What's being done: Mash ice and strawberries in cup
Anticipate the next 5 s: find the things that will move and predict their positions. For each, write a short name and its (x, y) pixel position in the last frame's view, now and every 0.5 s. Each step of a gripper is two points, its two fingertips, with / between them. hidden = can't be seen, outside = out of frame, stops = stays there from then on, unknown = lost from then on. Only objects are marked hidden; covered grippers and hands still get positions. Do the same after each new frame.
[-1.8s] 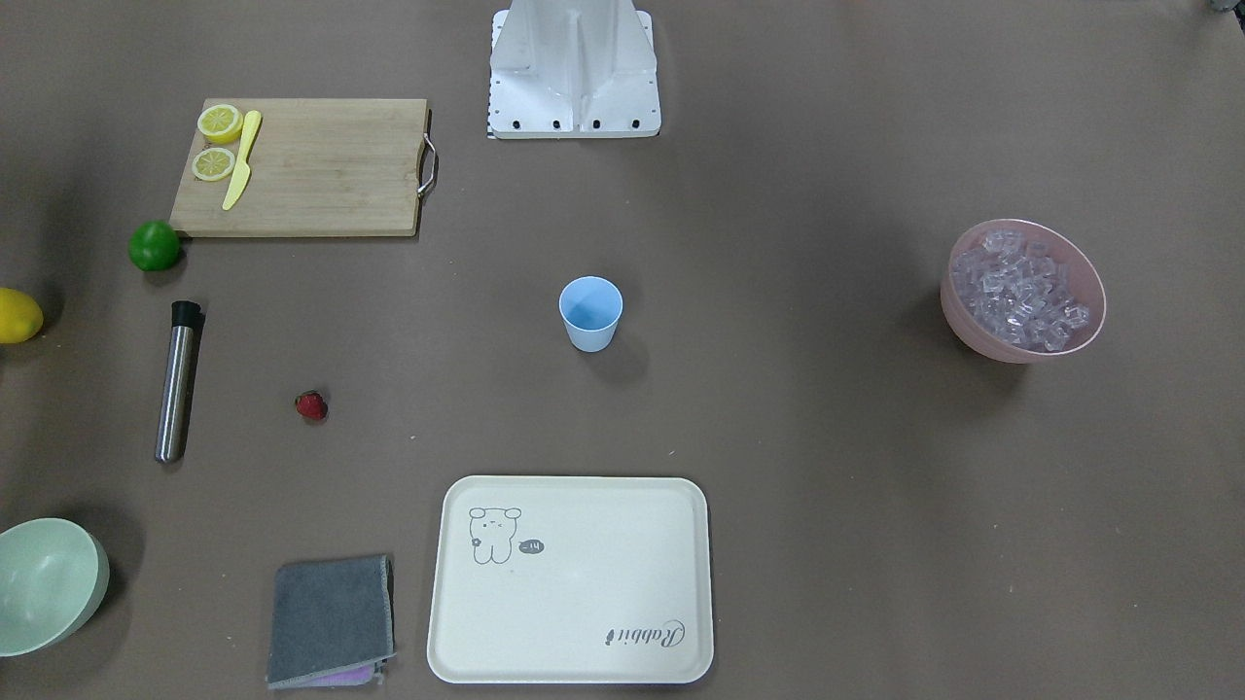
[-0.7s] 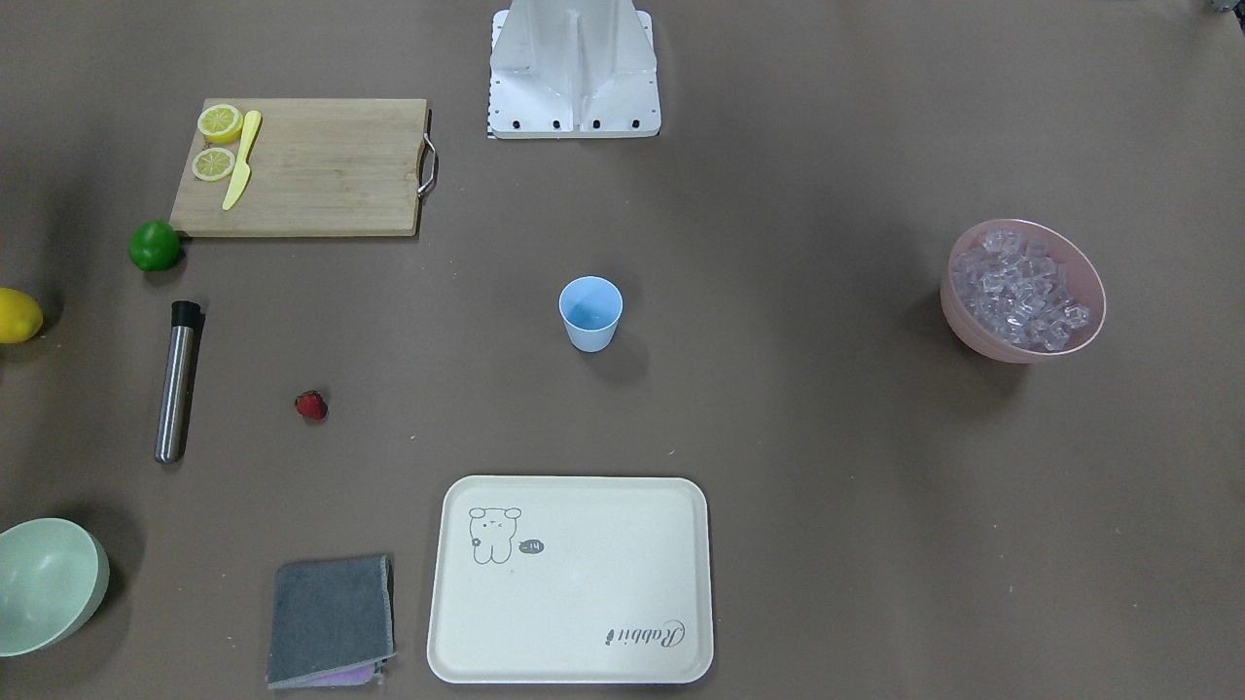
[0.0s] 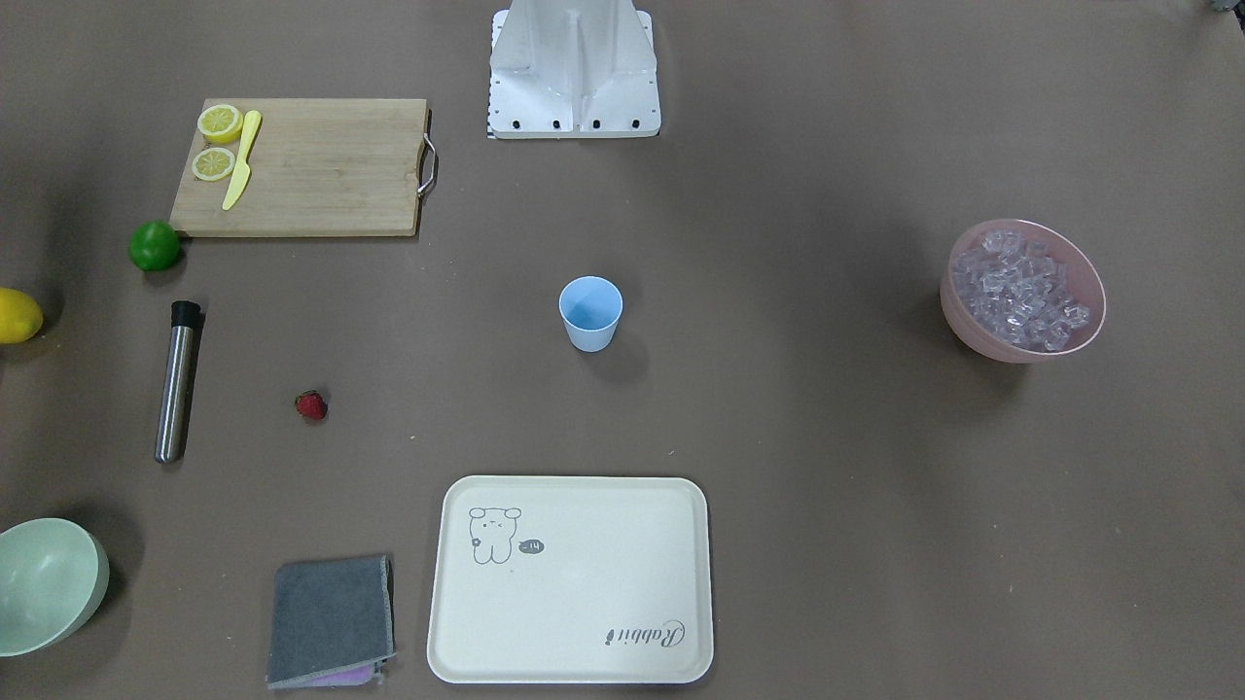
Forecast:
robot's left gripper: outside outside outside/(1229, 356) (1158, 364)/(1085, 334) (1078, 340)/(1013, 306) (1058, 330)/(999, 296) (1046, 332)/(988, 298) (1046, 332)/(989, 295) (1050, 328)/(997, 290) (1030, 321)/(1005, 304) (1031, 312)/(1031, 312)

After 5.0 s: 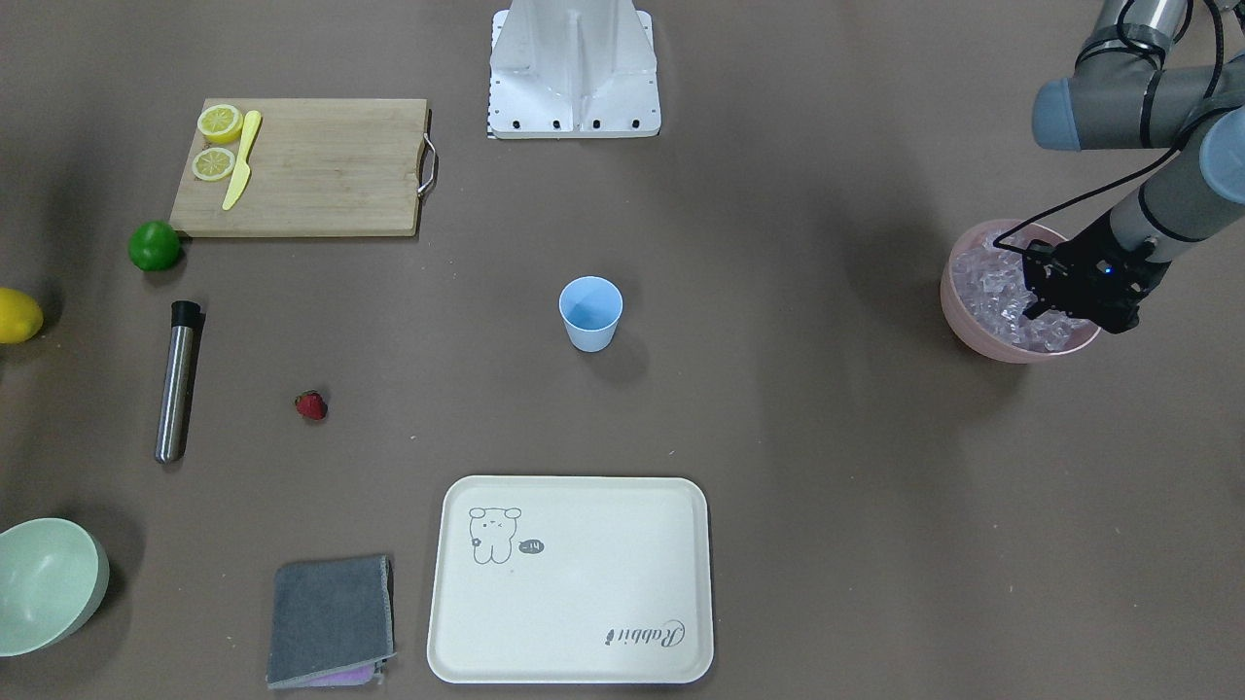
clear ice cube: (1015, 307) (1015, 307) (1015, 307) (1015, 307) (1015, 307) (1015, 307) (1015, 307) (1014, 305) (1009, 298) (999, 301) (947, 306)
robot's left gripper: (1032, 312)/(1031, 311) (1052, 321)/(1016, 296) (1065, 325)/(1007, 283) (1050, 326)/(995, 282) (1046, 328)/(993, 283) (1047, 330)/(997, 284) (1047, 325)/(1002, 284) (1023, 311)/(1012, 300) (1020, 304)/(1008, 293) (1008, 303)/(996, 291) (975, 326)/(962, 312)

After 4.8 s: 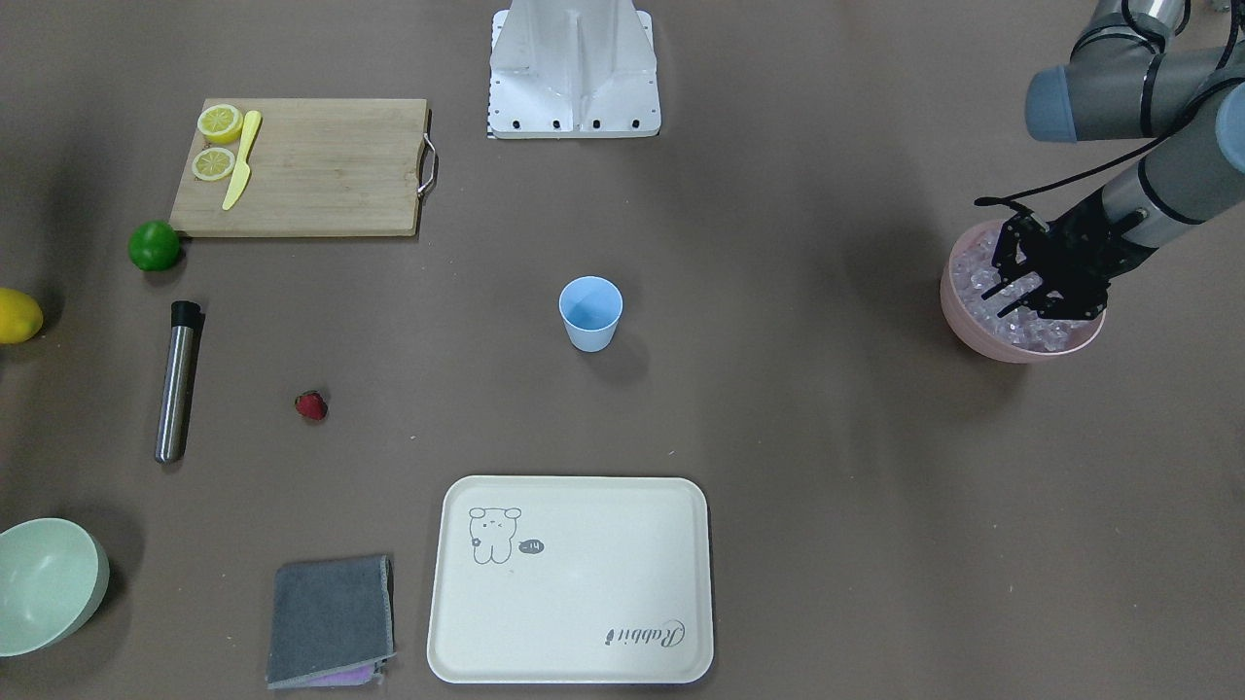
clear ice cube: (992, 305) (900, 307) (807, 309) (707, 303) (615, 297) hidden hidden hidden hidden hidden hidden
robot's left gripper: (999, 314)/(987, 301) (928, 328)/(915, 313) (801, 317)/(787, 302) (692, 331)/(680, 317) (623, 305)/(611, 292) (600, 288)/(589, 275) (609, 298)/(582, 268) (659, 333)/(606, 278) (769, 385)/(717, 322) (922, 415)/(870, 349) (1040, 381)/(991, 317)

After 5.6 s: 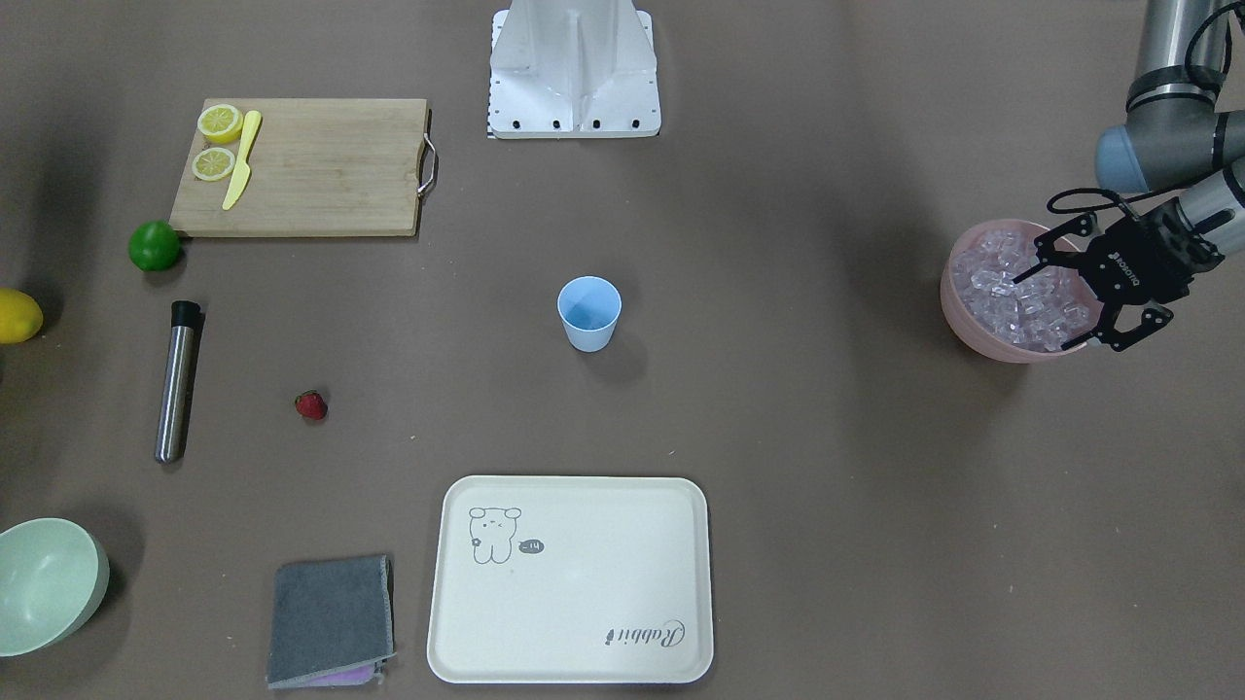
robot's left gripper: (1062, 345)/(1018, 285) (1034, 331)/(997, 272) (1005, 331)/(972, 274) (1001, 329)/(971, 271) (1007, 321)/(977, 265) (1005, 311)/(979, 258) (1004, 301)/(983, 258) (995, 286)/(992, 280) (1006, 288)/(1006, 288) (1016, 317)/(997, 282) (1031, 326)/(998, 268)

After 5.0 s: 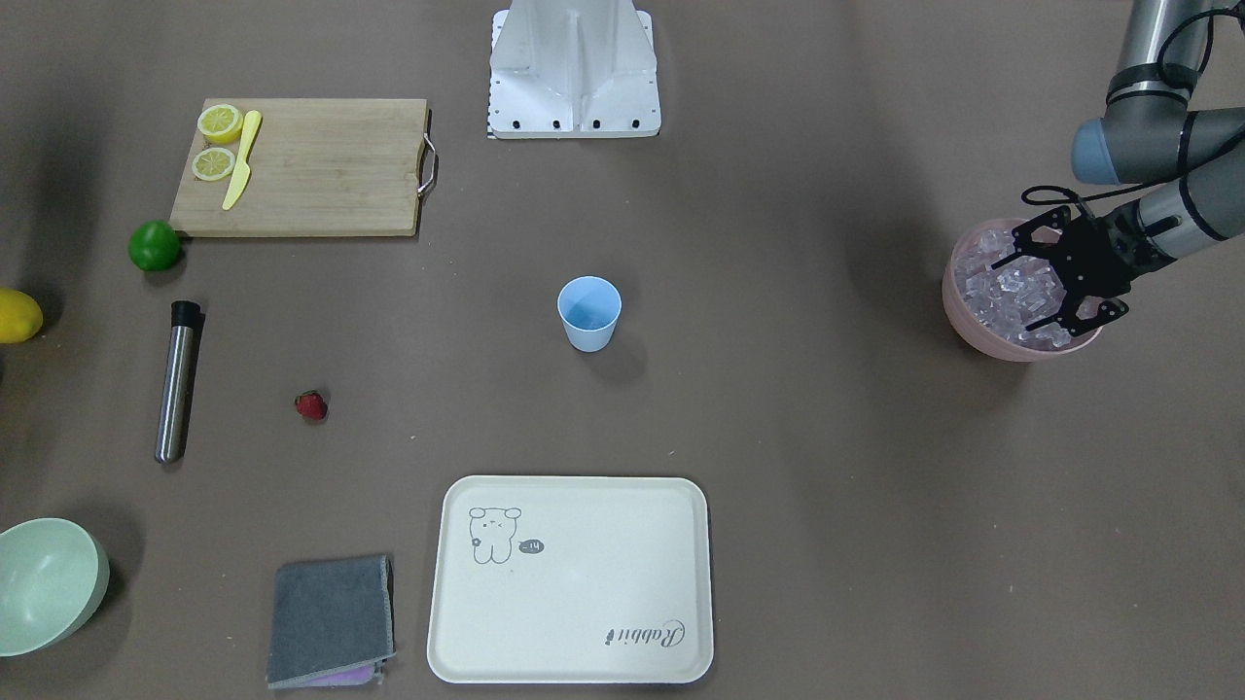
robot's left gripper: (1030, 326)/(998, 268) (1019, 320)/(994, 274) (998, 320)/(975, 274) (995, 319)/(973, 274) (987, 307)/(976, 286) (987, 292)/(987, 292) (1003, 291)/(1003, 290) (1034, 313)/(1008, 268) (1040, 313)/(1007, 257) (1033, 311)/(1001, 254) (1024, 310)/(995, 259)

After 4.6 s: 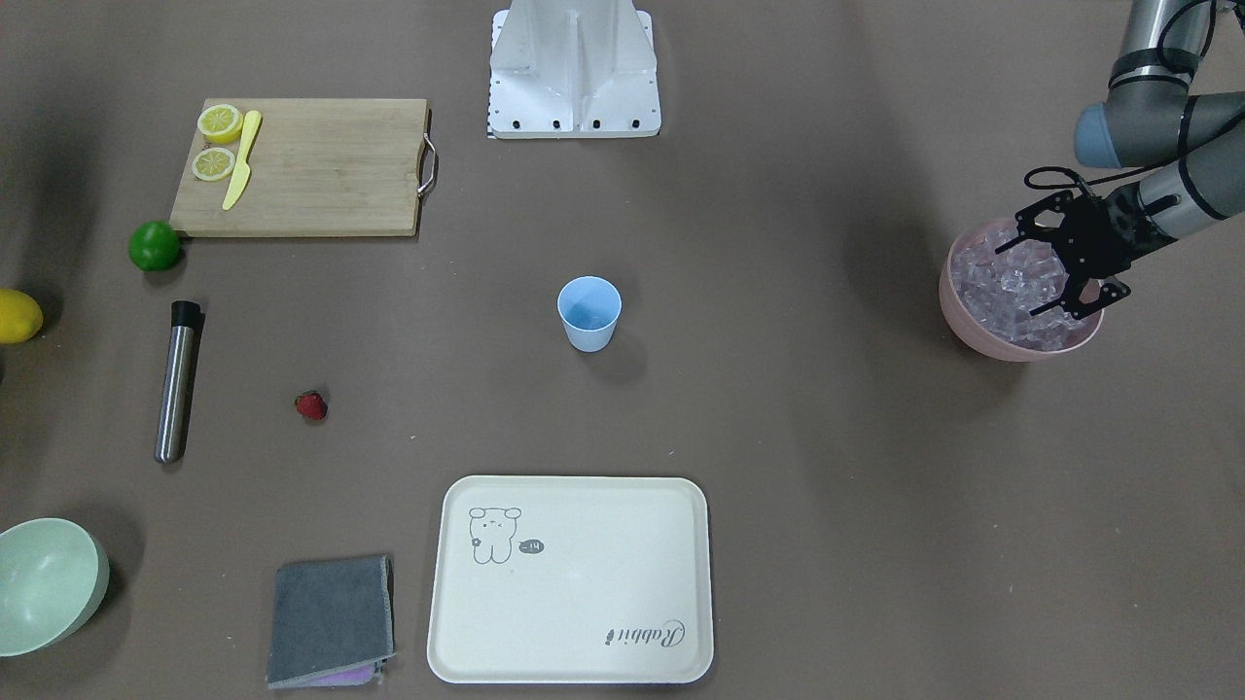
robot's left gripper: (1032, 310)/(1000, 254) (1018, 307)/(993, 265) (1010, 303)/(992, 270) (1019, 308)/(990, 257) (1017, 307)/(986, 252) (1008, 306)/(978, 250) (992, 286)/(983, 269) (990, 267)/(990, 266) (996, 264)/(995, 262) (1038, 280)/(1013, 238) (1051, 304)/(1015, 249)

